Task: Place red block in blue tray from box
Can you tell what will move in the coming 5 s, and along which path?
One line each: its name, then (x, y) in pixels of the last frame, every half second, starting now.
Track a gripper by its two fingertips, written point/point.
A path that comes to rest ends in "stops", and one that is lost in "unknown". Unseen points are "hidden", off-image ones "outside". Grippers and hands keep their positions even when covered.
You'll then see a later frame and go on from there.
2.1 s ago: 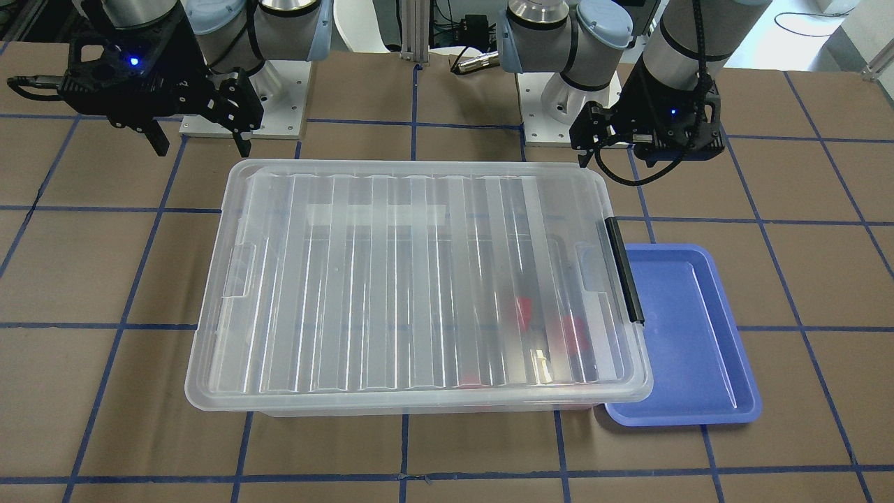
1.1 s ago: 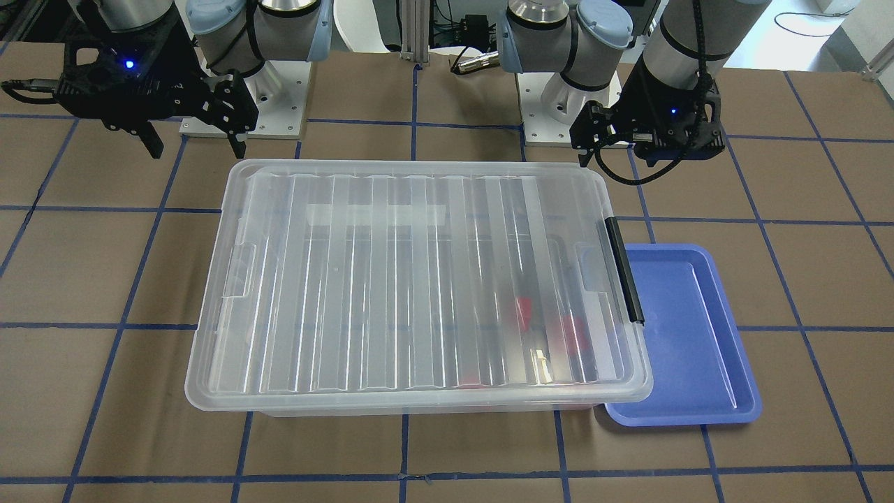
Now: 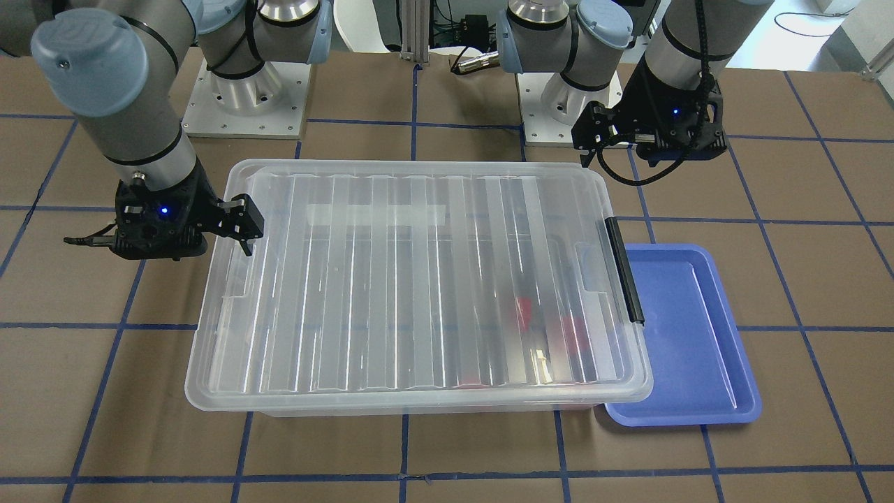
clear plastic box lid: (418, 282) (418, 282) (404, 282) (363, 282) (326, 282) (307, 281) (290, 280) (273, 279) (260, 278) stops
robot's left gripper: (646, 163)/(585, 163) (646, 162)/(586, 163) (646, 162)/(586, 163) (646, 162)/(585, 162) (647, 165)/(586, 165) (655, 177)/(593, 177) (647, 210)/(586, 212) (619, 242)/(565, 241) (596, 264)/(550, 262) (569, 287)/(529, 284) (548, 295)/(510, 291)
robot's right gripper: (249, 255)/(185, 260) (240, 270)/(177, 275) (218, 276)/(154, 281) (171, 279)/(106, 282) (134, 276)/(68, 278) (106, 271)/(39, 273) (84, 267)/(16, 269) (70, 264)/(2, 266) (62, 258)/outside (31, 195)/outside (58, 150)/outside

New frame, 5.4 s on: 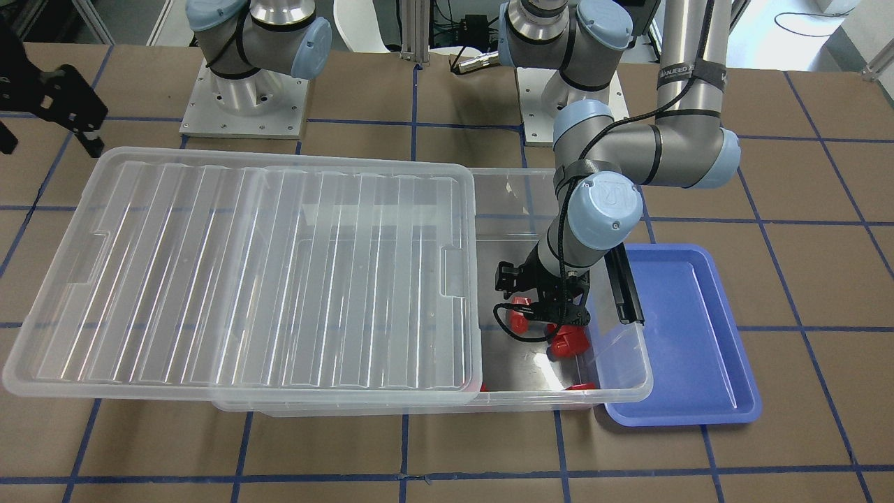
red block: (521, 313) (521, 313) (528, 311) (538, 307) (559, 302) (645, 293) (712, 288) (695, 301) (682, 313) (676, 316) (670, 320)
robot's left gripper: (541, 300)/(505, 296) (538, 311)/(502, 307) (528, 318)/(508, 315) (534, 321)/(515, 320) (553, 301)/(532, 299) (637, 278)/(615, 277) (720, 281)/(700, 280) (698, 299)/(679, 298) (681, 309)/(664, 308) (673, 316)/(657, 315) (672, 317)/(655, 316)
robot's right gripper: (147, 158)/(70, 153) (236, 180)/(162, 174) (240, 184)/(167, 178) (240, 184)/(166, 179) (238, 185)/(164, 179) (237, 184)/(163, 179) (220, 185)/(145, 180) (105, 179)/(21, 179) outside (19, 197)/outside (55, 226)/outside

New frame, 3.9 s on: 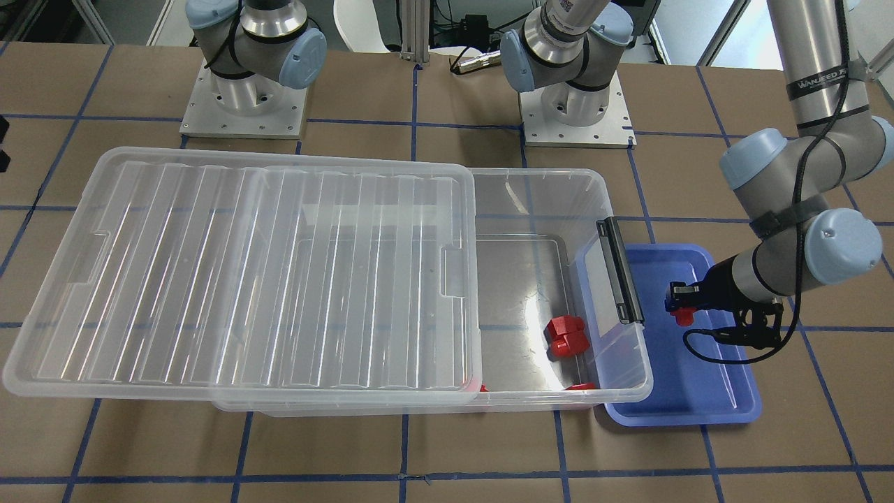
clear plastic box lid: (260, 278) (260, 278) (260, 278) (260, 278) (295, 280) (332, 283) (360, 283) (387, 283) (413, 282) stops
red block: (683, 312) (677, 315) (671, 319) stops
robot's left gripper: (684, 307)/(666, 306) (675, 315)/(658, 314) (672, 317)/(655, 316) (681, 317)/(653, 315) (710, 304)/(662, 300) (736, 253)/(676, 246) (680, 190)/(615, 184) (639, 177)/(575, 172) (637, 175)/(573, 170) (640, 171)/(577, 166) (643, 172)/(580, 168)
robot's right gripper: (8, 169)/outside (3, 185)/outside (50, 222)/outside (64, 232)/(4, 234) (88, 238)/(27, 241) (129, 247)/(68, 249) (178, 252)/(117, 254) (201, 256)/(141, 258) (208, 255)/(147, 259) (197, 257)/(133, 261) (167, 198)/(93, 200)

